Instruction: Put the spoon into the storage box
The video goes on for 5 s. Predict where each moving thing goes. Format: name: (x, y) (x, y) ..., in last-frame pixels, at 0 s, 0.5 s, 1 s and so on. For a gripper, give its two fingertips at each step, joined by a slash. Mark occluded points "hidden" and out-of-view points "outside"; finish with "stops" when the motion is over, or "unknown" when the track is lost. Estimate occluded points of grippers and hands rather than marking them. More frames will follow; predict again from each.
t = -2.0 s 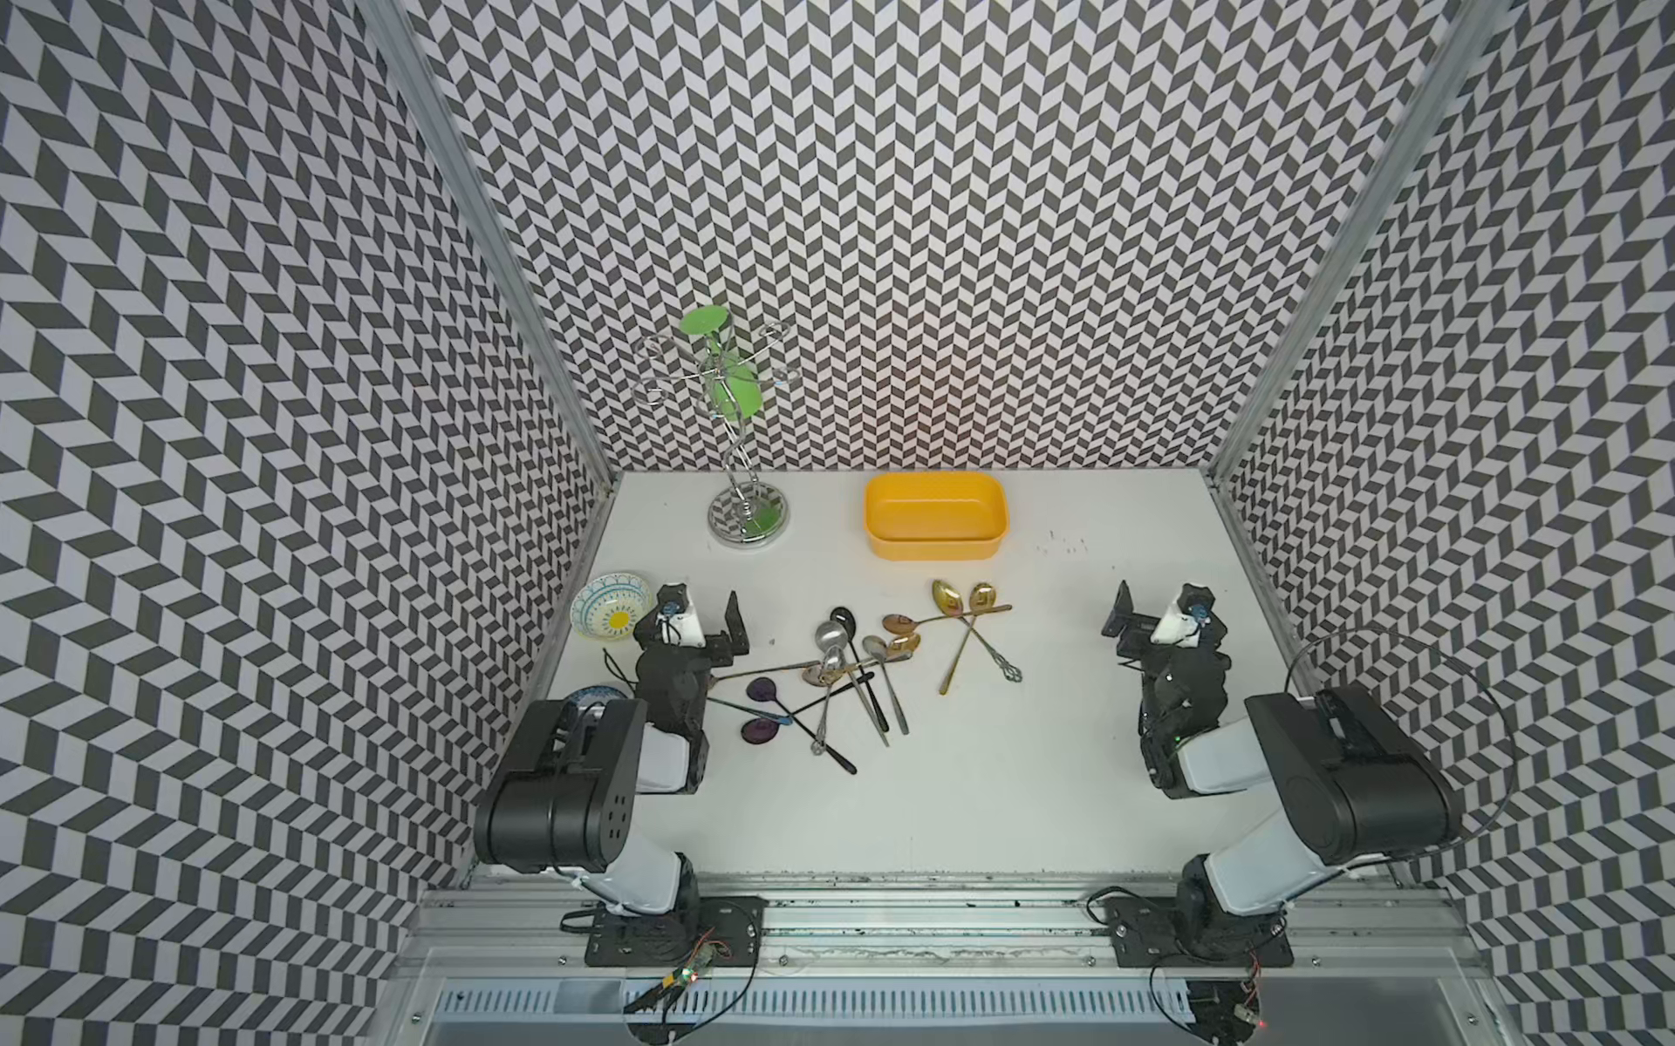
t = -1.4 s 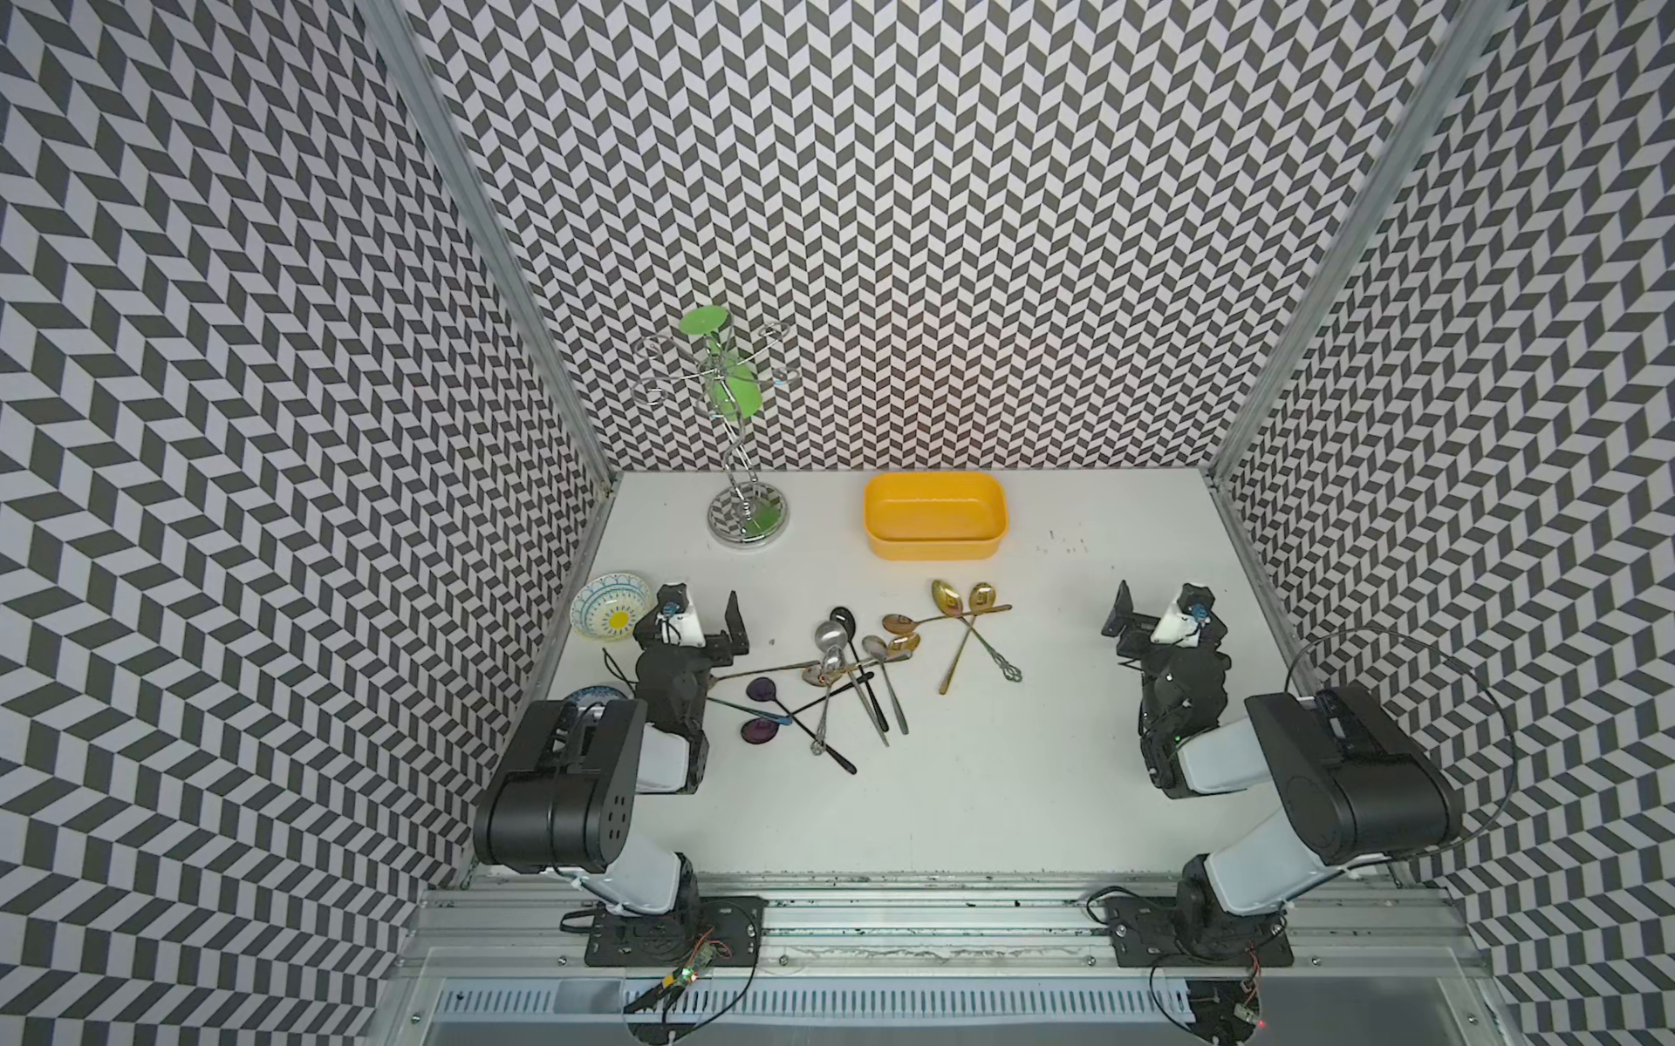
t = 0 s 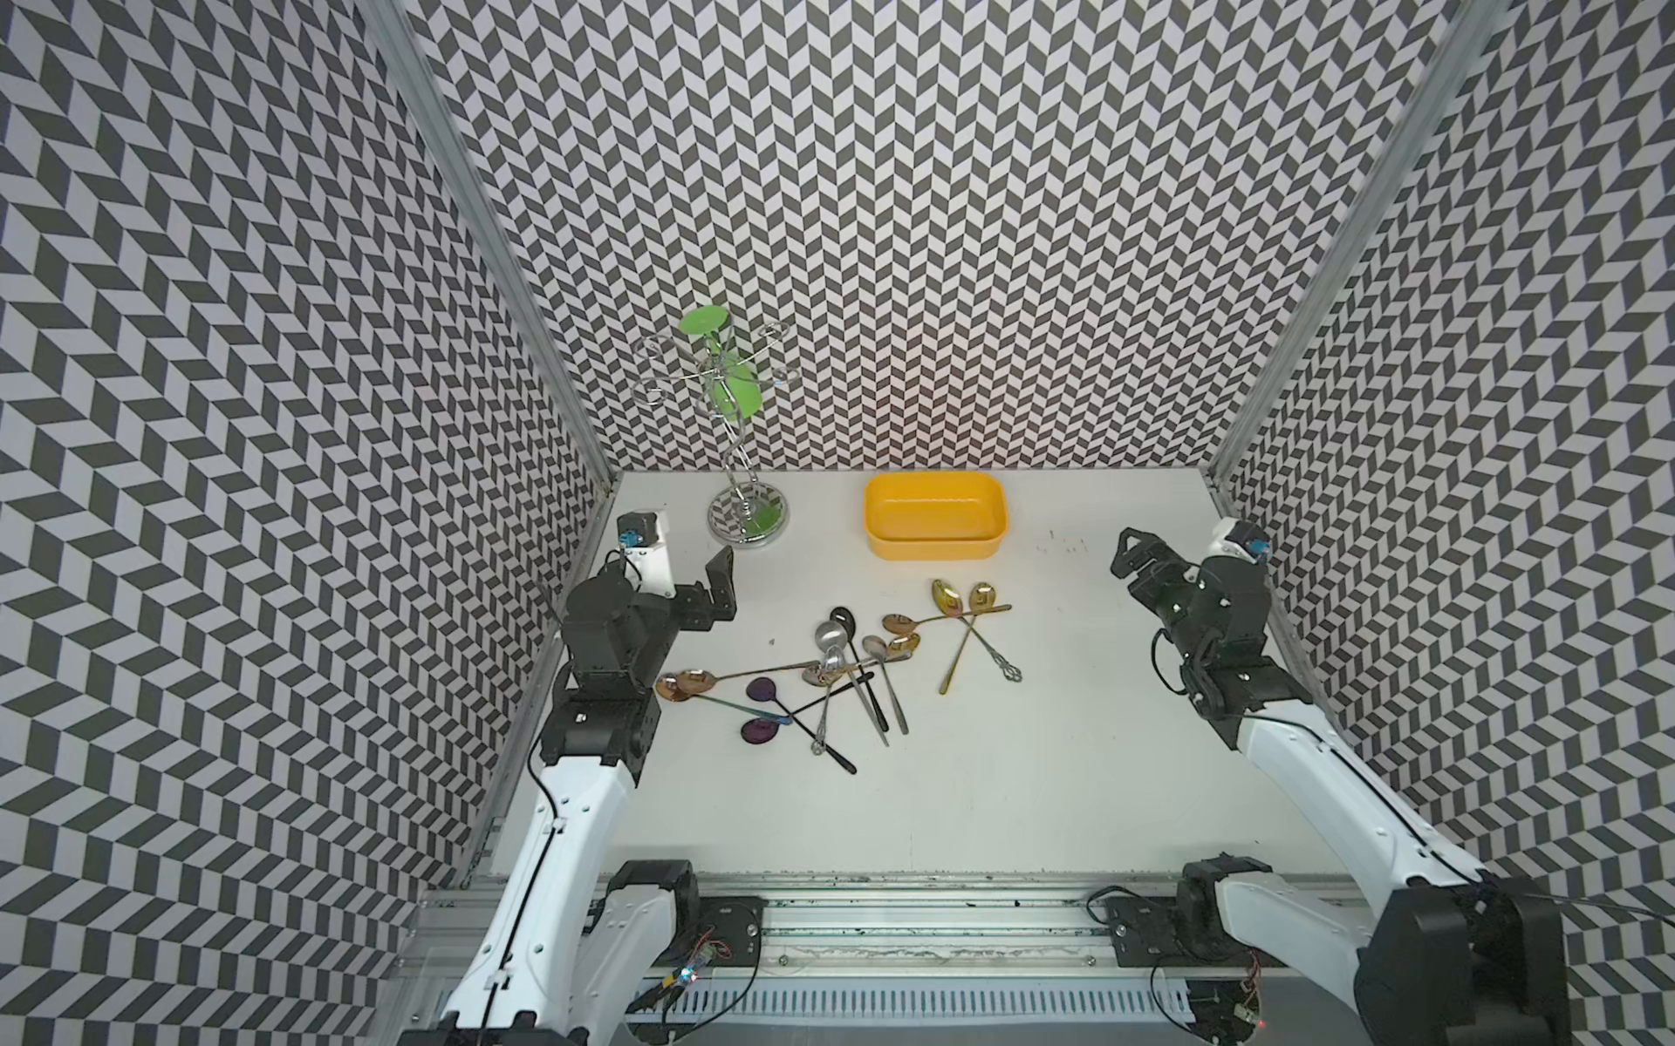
yellow storage box: (934, 513) (934, 513) (934, 513) (934, 513) (934, 513) (934, 513) (926, 519) (938, 511) (949, 514) (928, 575) (908, 635)
robot's left gripper: (651, 549)/(726, 550) (653, 583)/(727, 587) (656, 582)/(730, 587) (665, 580)/(739, 587) (668, 579)/(741, 587) (670, 579)/(744, 587) (670, 578)/(745, 587) (672, 578)/(746, 587) (671, 578)/(745, 587) (664, 579)/(739, 586) (657, 580)/(731, 585)
robot's right gripper: (1124, 531)/(1170, 569) (1023, 524)/(1072, 558) (974, 515)/(1023, 552) (931, 509)/(976, 547) (918, 521)/(956, 560) (932, 529)/(963, 561) (950, 535)/(962, 548) (979, 541)/(983, 545) (996, 512)/(1000, 516) (1003, 510)/(1007, 513) (935, 615)/(940, 615)

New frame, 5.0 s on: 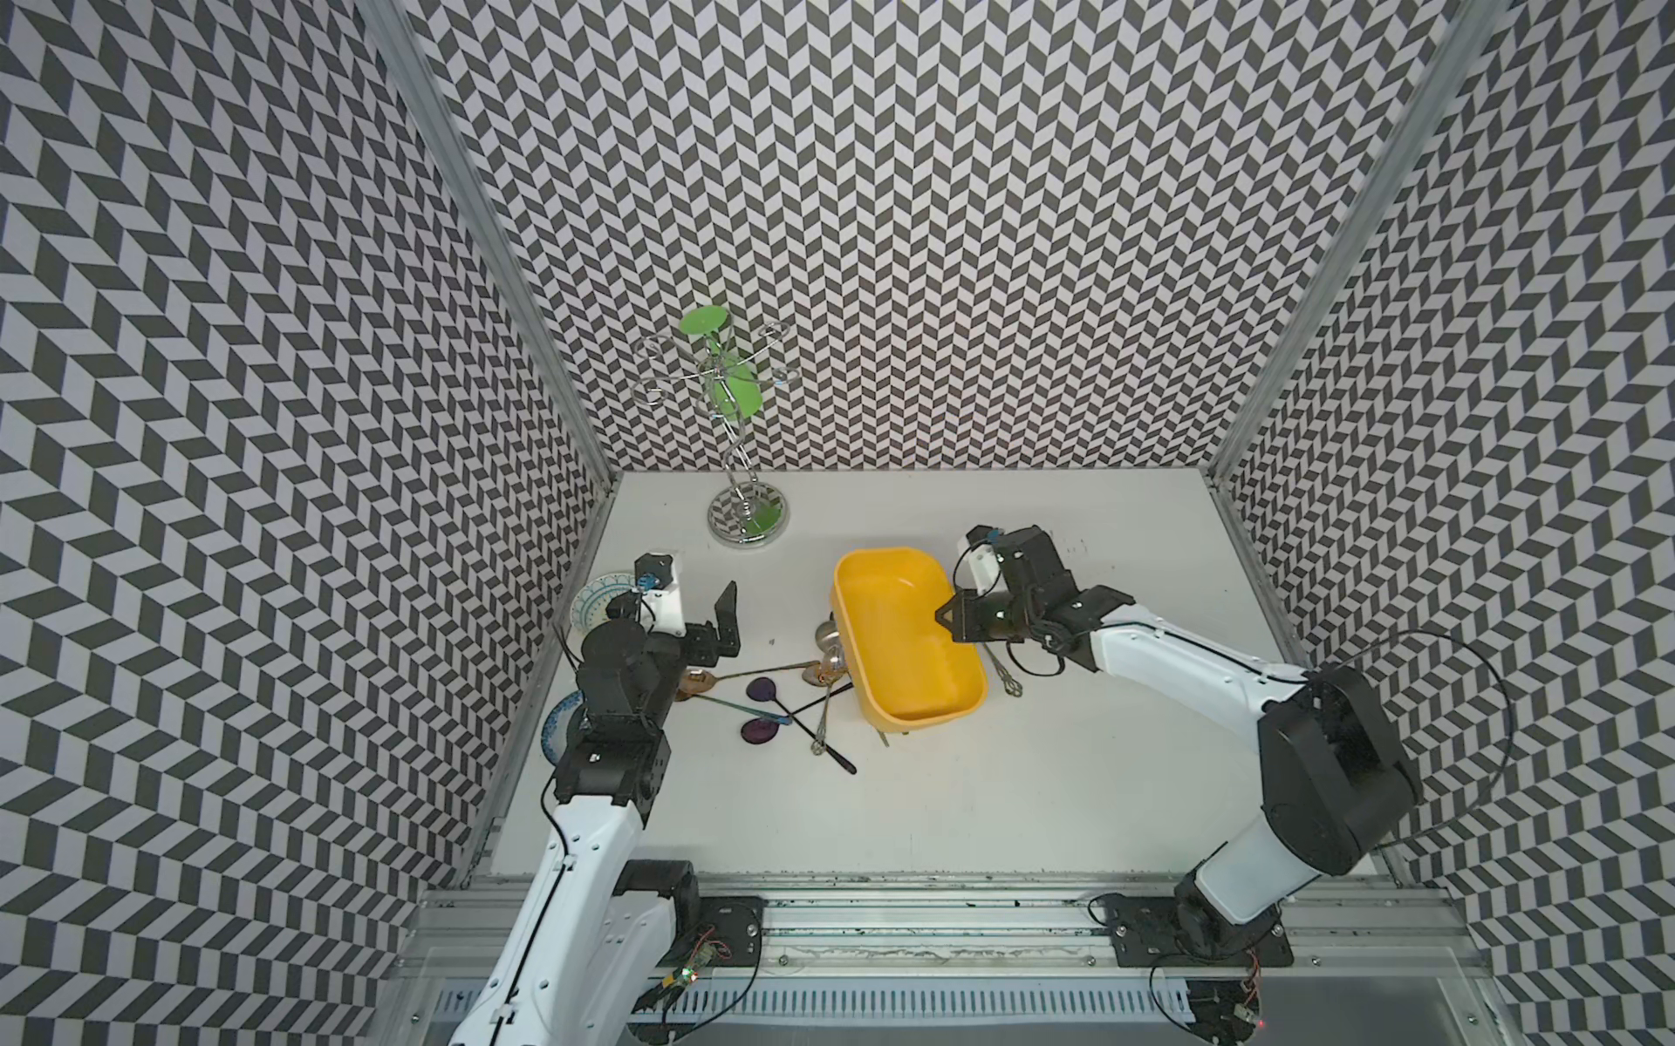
yellow storage box: (908, 635) (911, 657) (913, 678) (953, 630) (964, 665) (957, 731) (936, 678) (951, 670) (964, 703) stops
ornate silver spoon: (824, 703) (829, 701) (834, 699) (853, 690) stops
ornate gold spoon: (869, 656) hidden hidden (898, 641) (902, 630) (903, 628) (903, 600) (903, 581) stops
gold spoon with silver handle: (981, 638) (981, 638) (981, 638) (1000, 630) (1017, 617) stops
small grey spoon: hidden hidden (919, 630) (971, 578) stops
robot's left gripper: (657, 580)/(731, 585) (655, 581)/(730, 585) (655, 580)/(730, 585) (655, 580)/(730, 585) (655, 581)/(730, 585) (655, 581)/(729, 586) (655, 581)/(729, 586) (655, 581)/(730, 586) (661, 581)/(734, 587) (672, 582)/(743, 590) (702, 589)/(766, 600)
robot's right gripper: (935, 615)/(940, 615) (890, 686)/(894, 685) (931, 673)/(936, 672) (988, 615)/(993, 615) (1002, 630)/(1007, 630) (989, 721)/(995, 720) (974, 659)/(980, 659) (991, 627)/(997, 627) (1006, 686)/(1012, 686) (999, 693)/(1005, 693) (995, 678)/(1024, 678)

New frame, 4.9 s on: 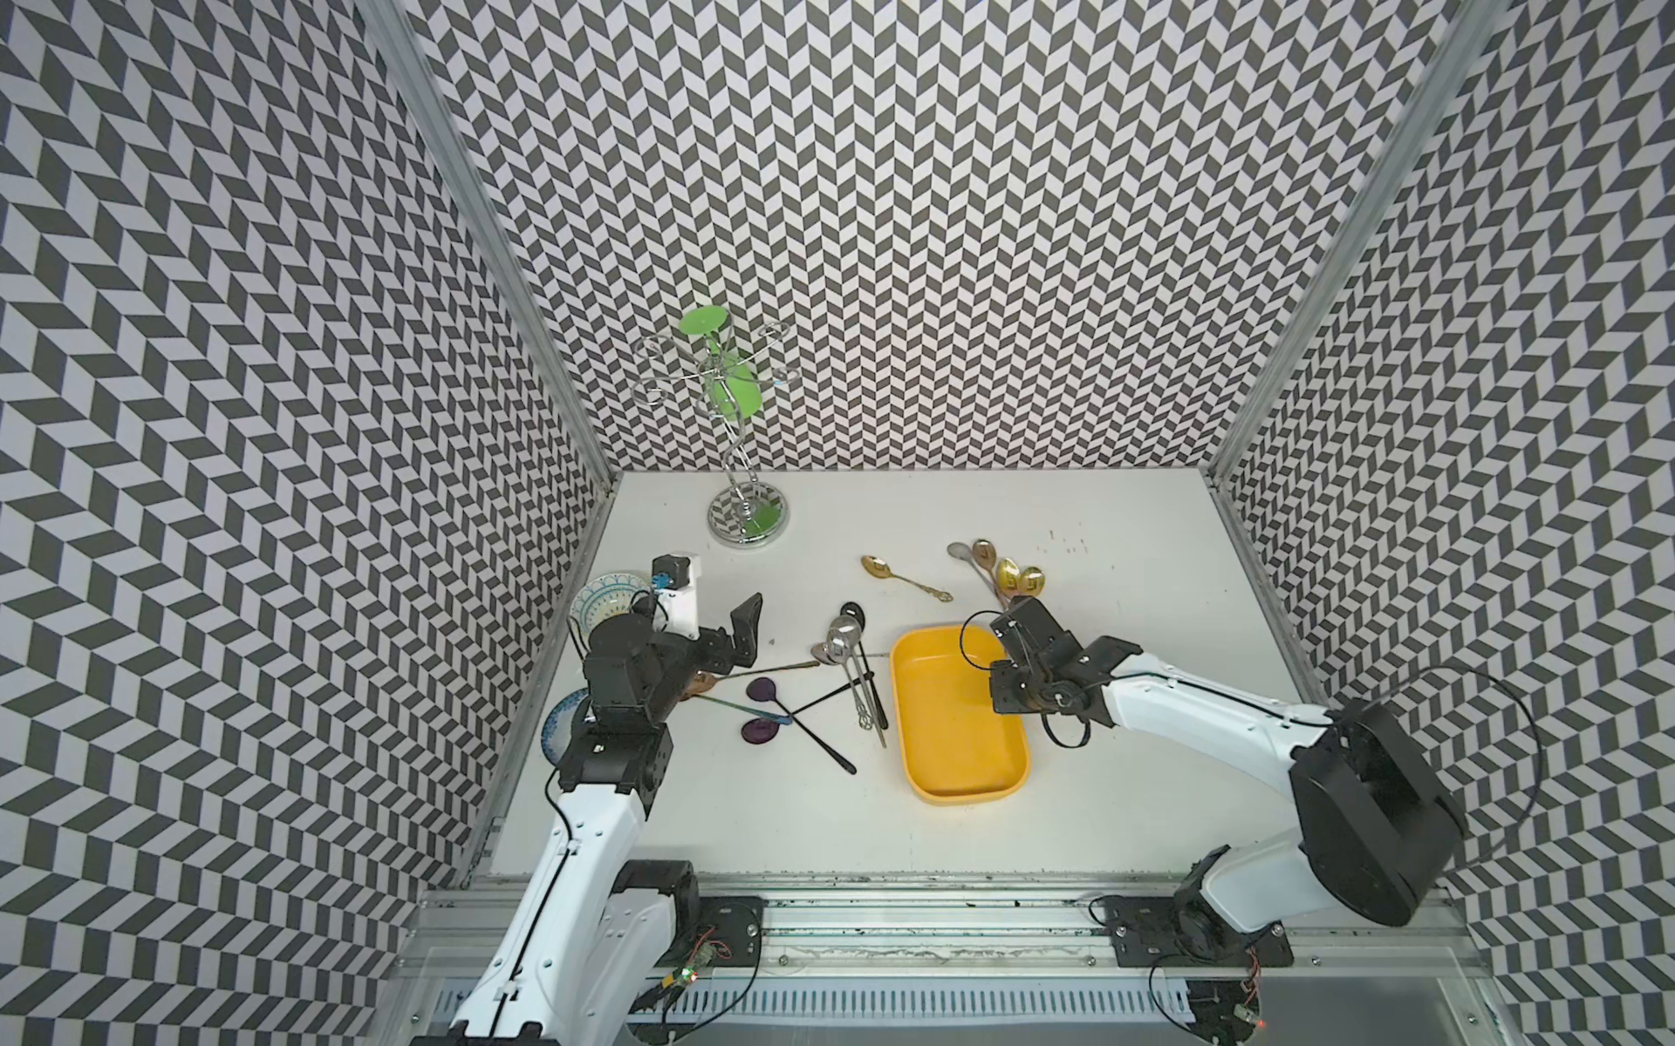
robot's left gripper: (692, 586)/(759, 597) (741, 601)/(797, 614) (755, 613)/(808, 622) (789, 643)/(828, 641) (824, 671)/(852, 664) (840, 671)/(857, 665) (847, 671)/(857, 667) (845, 654)/(858, 651) (863, 649)/(875, 649) (862, 647)/(864, 647) (855, 642)/(857, 642)
robot's right gripper: (993, 686)/(1018, 686) (1028, 634)/(1080, 635) (1079, 615)/(1155, 616) (1094, 624)/(1173, 623) stops

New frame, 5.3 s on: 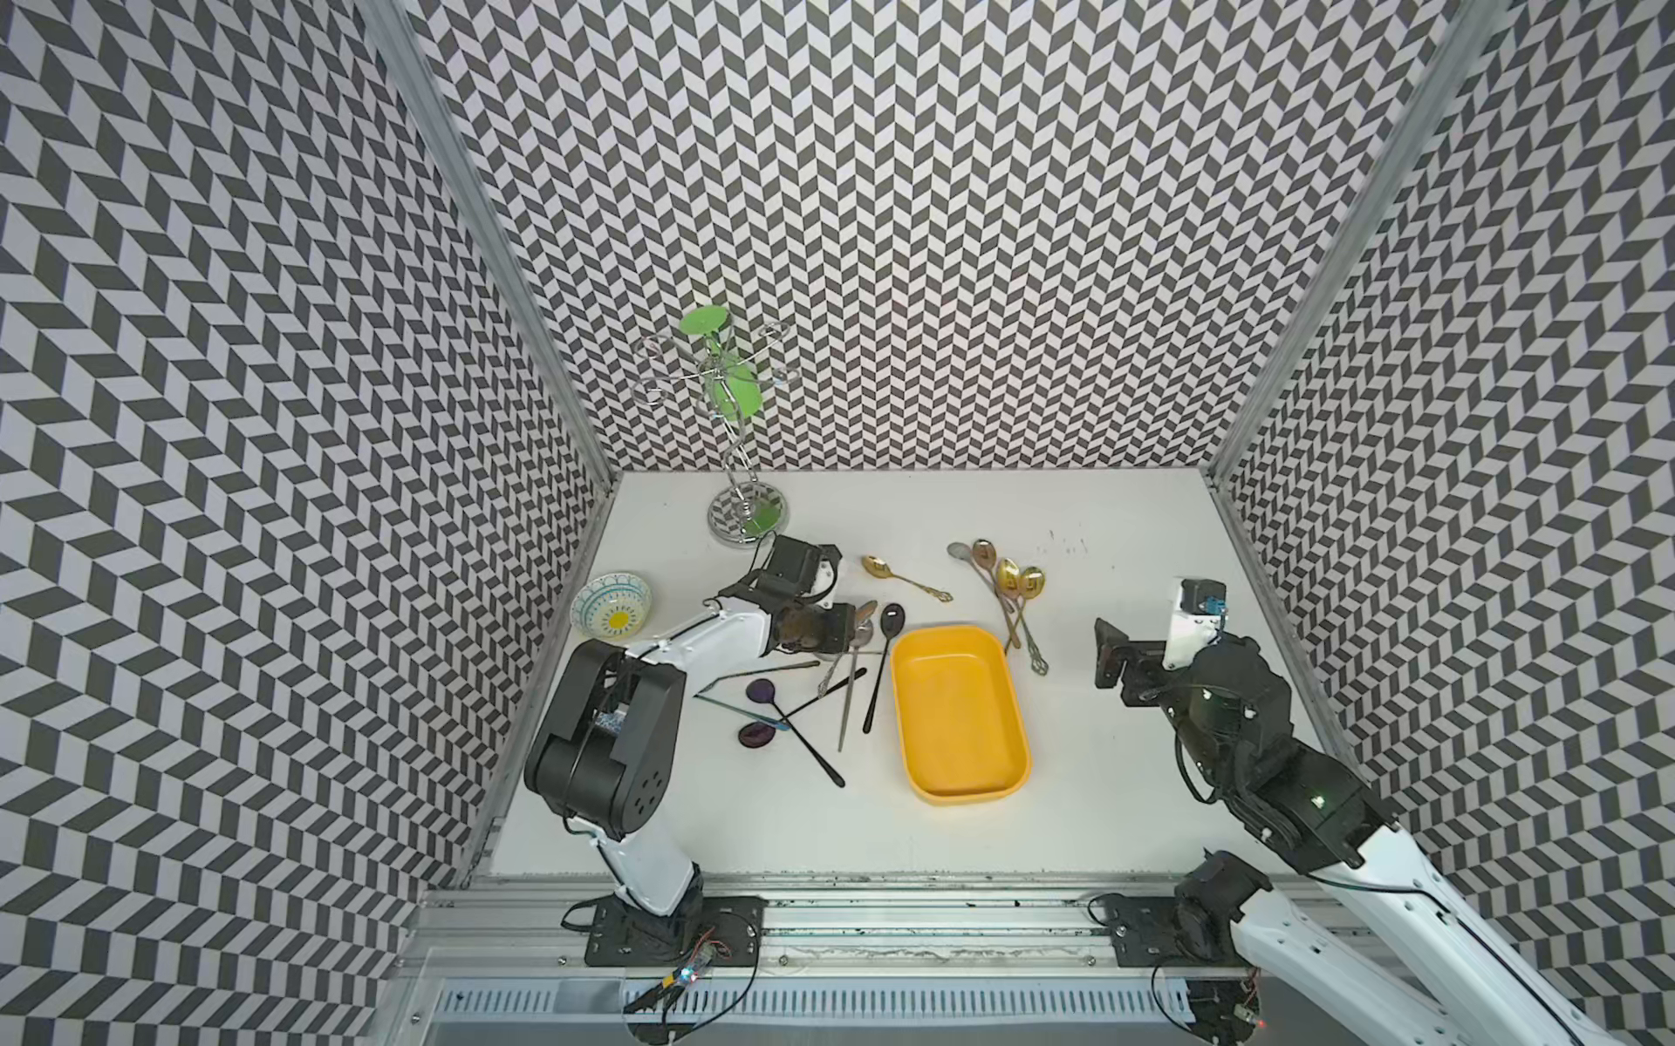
ornate silver spoon: (843, 646) (867, 668) (894, 686) (923, 699) (949, 723) (963, 724) stops
robot's left gripper: (851, 634)/(853, 634) (879, 652)/(880, 651) (896, 665)/(896, 664) (926, 676)/(927, 675) (914, 679)/(929, 657) (854, 612)/(880, 599) (781, 574)/(827, 582) (739, 562)/(798, 579) (727, 560)/(790, 576) stops
robot's right gripper: (1100, 621)/(1180, 621) (1100, 619)/(1180, 620) (1100, 619)/(1180, 619) (1102, 618)/(1182, 619) (1102, 618)/(1182, 619) (1092, 620)/(1171, 620) (1032, 603)/(1104, 598) (983, 572)/(1036, 567) (981, 572)/(1014, 569) (987, 586)/(1009, 584) (996, 603)/(1010, 601)

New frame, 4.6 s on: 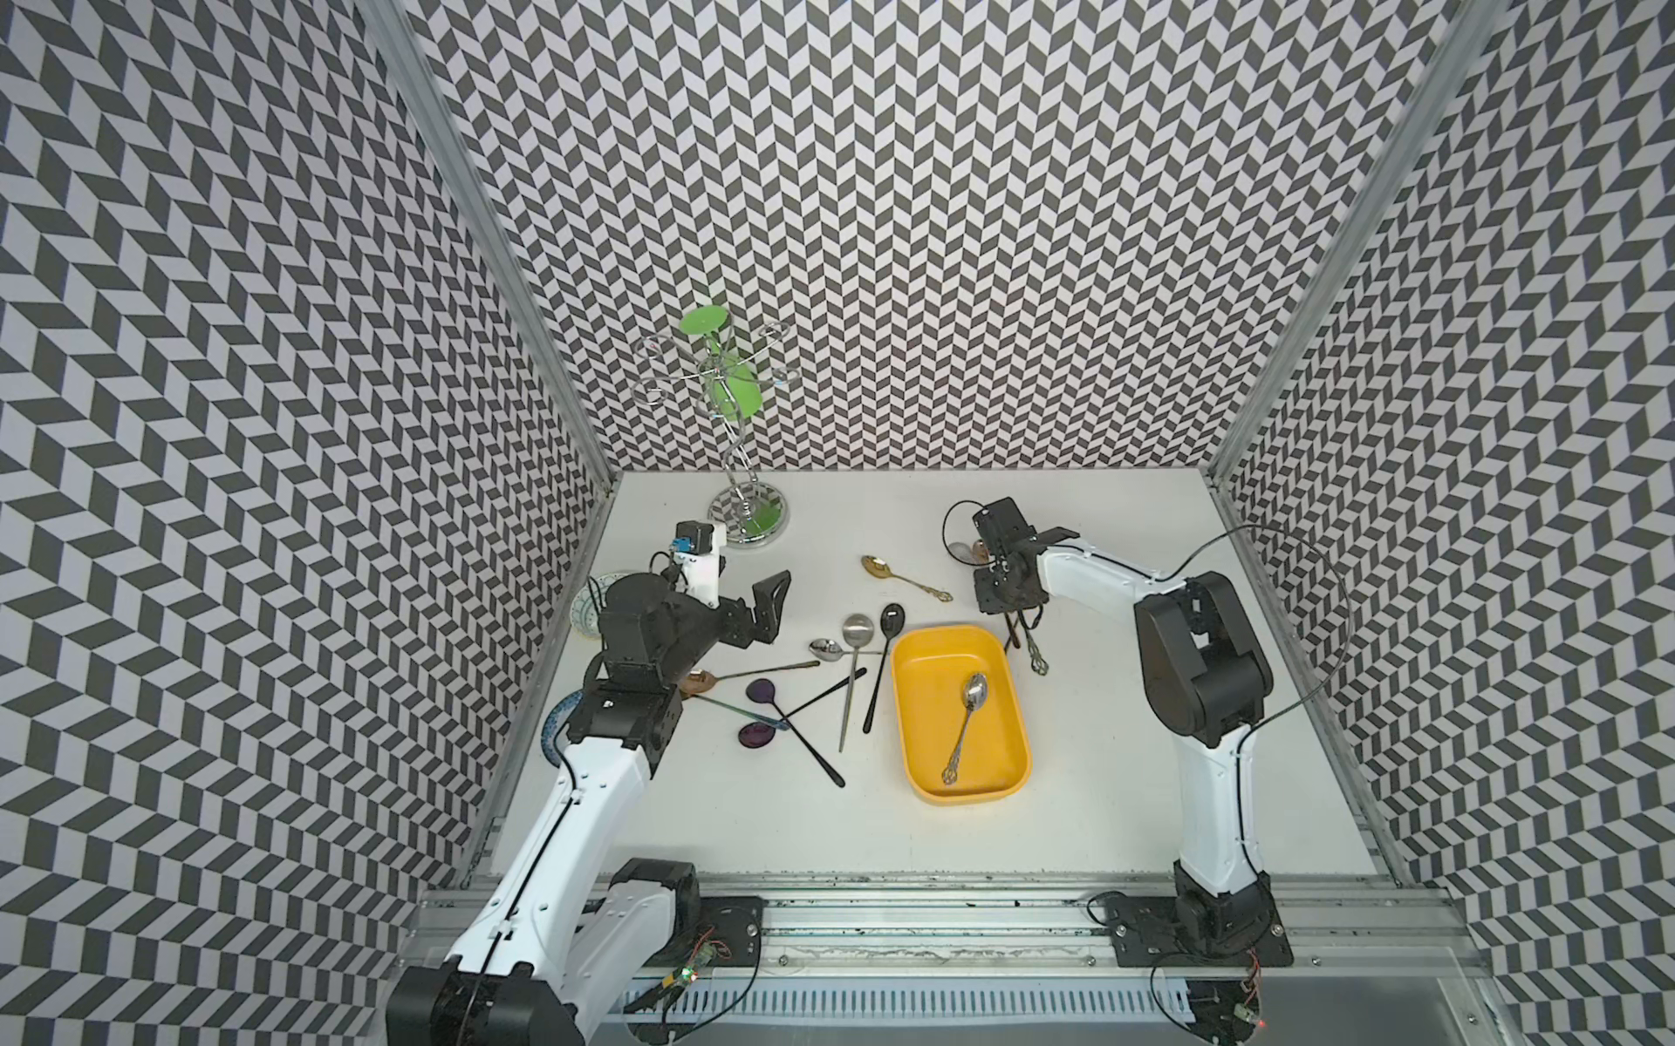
copper spoon with dark handle: (997, 588) (1001, 591) (1008, 594) (1023, 599) (998, 642) (973, 685) (958, 719) (950, 717) (934, 717) stops
robot's left gripper: (724, 560)/(787, 575) (723, 560)/(786, 575) (723, 561)/(786, 575) (723, 561)/(786, 575) (725, 563)/(786, 576) (725, 565)/(785, 576) (728, 568)/(786, 578) (729, 570)/(787, 579) (732, 577)/(788, 580) (734, 553)/(789, 554) (765, 538)/(819, 543)
robot's right gripper: (990, 596)/(1011, 593) (998, 604)/(1010, 602) (1012, 605)/(1015, 605) (1020, 606)/(1023, 606) (1009, 640)/(1012, 640) (978, 713)/(981, 713) (957, 735)/(960, 735) (948, 734)/(951, 734) (930, 712)/(953, 714) (960, 673)/(1004, 671) (1029, 631)/(1103, 622)

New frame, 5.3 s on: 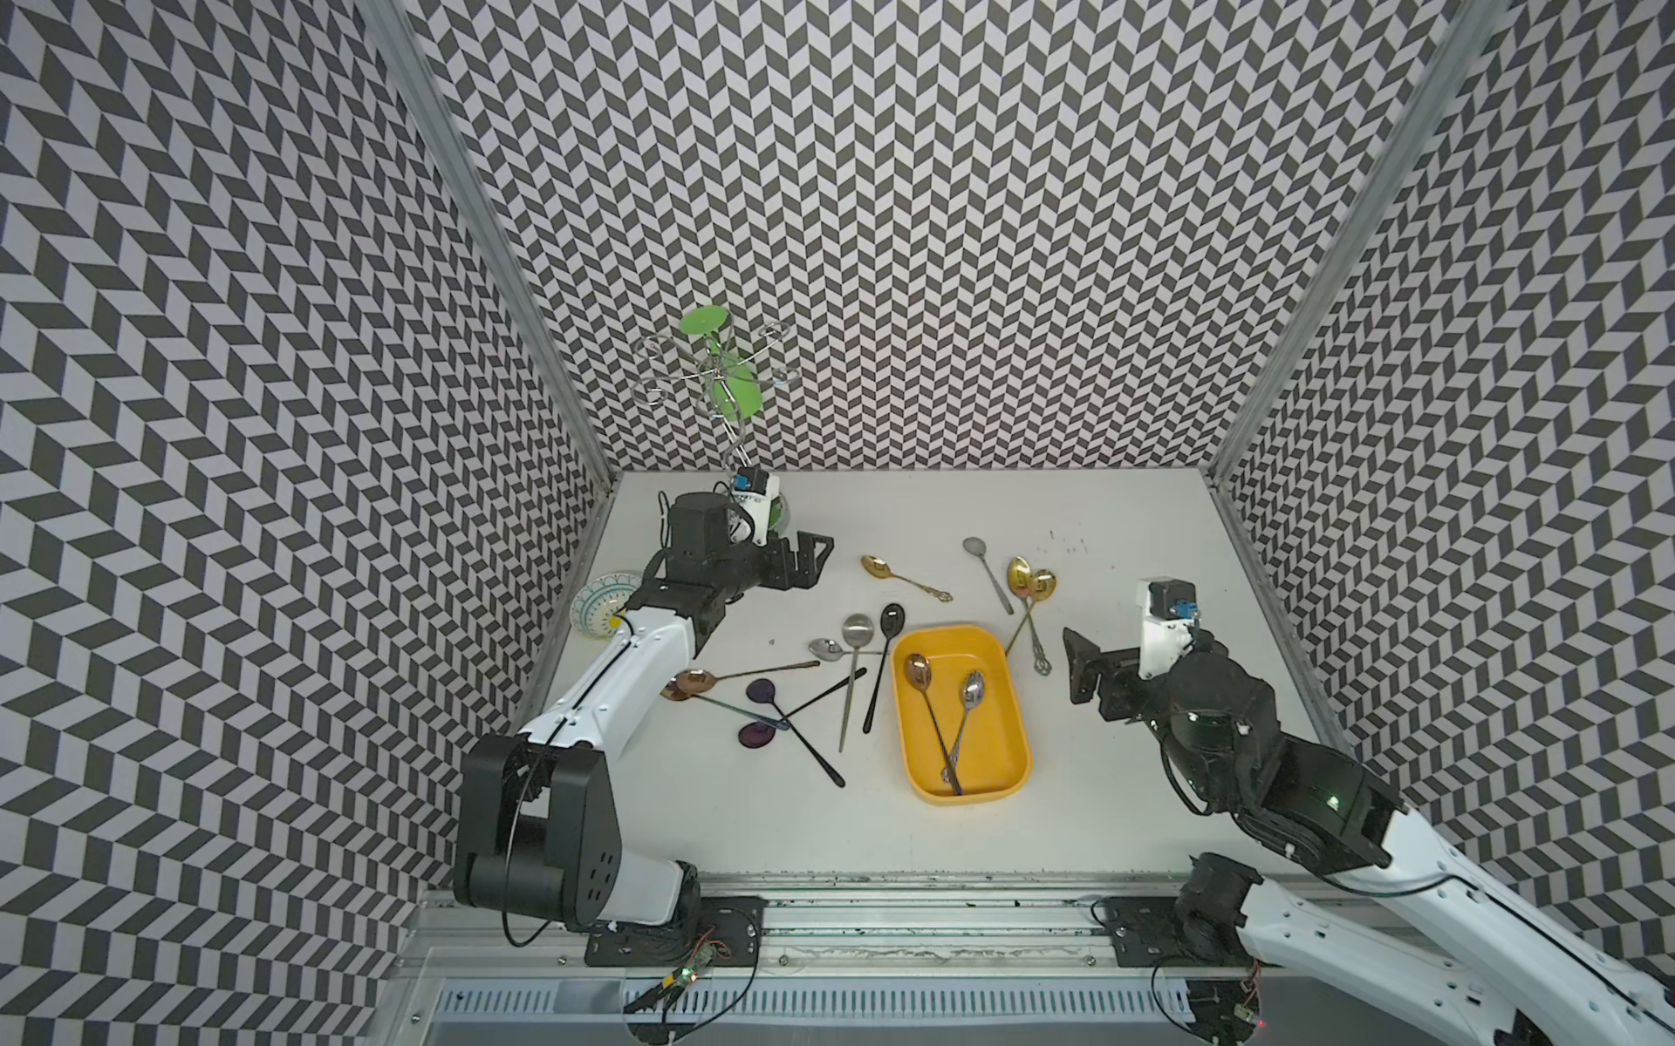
ornate gold spoon: (903, 575) (903, 575) (903, 575) (903, 575) (903, 575) (905, 578) (903, 573) (905, 538) (927, 560) (953, 615) (968, 675)
robot's left gripper: (777, 536)/(831, 542) (803, 533)/(854, 539) (825, 541)/(867, 541) (846, 558)/(883, 556) (857, 559)/(883, 556) (867, 559)/(875, 557) (867, 549)/(869, 549) (862, 488)/(863, 488) (885, 491)/(886, 492) (939, 557)/(940, 559) (962, 650)/(962, 652)
robot's right gripper: (1067, 631)/(1148, 619) (1122, 637)/(1205, 631) (1126, 634)/(1209, 628) (1128, 634)/(1211, 628) (1133, 633)/(1216, 628) stops

